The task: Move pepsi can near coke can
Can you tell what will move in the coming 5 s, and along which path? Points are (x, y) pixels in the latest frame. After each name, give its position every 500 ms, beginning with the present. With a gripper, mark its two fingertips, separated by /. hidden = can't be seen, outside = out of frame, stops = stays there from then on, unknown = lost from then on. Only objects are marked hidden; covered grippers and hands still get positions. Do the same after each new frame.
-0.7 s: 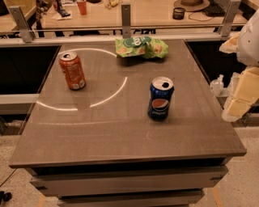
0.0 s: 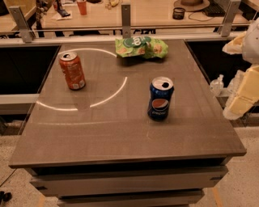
robot gripper: (227, 116)/(224, 50) (224, 122)/(228, 55) (221, 128)/(232, 61) (208, 134)/(223, 70) (199, 136)/(216, 74) (189, 134)/(204, 76) (179, 133)/(193, 78) (170, 131)/(183, 80) (162, 129)/(173, 79) (154, 126)/(164, 77) (148, 123)/(157, 78)

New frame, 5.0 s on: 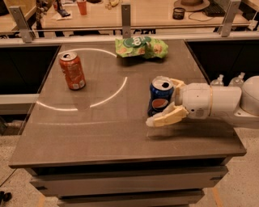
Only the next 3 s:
blue pepsi can: (160, 99) (158, 100) (150, 95) (140, 87) (130, 81) (120, 76) (110, 70)
robot gripper: (148, 123)/(157, 78) (144, 113)/(151, 84) (137, 105)/(143, 81) (127, 97)/(133, 74) (117, 89)/(124, 68) (108, 83)/(115, 64) (98, 76)/(106, 59)

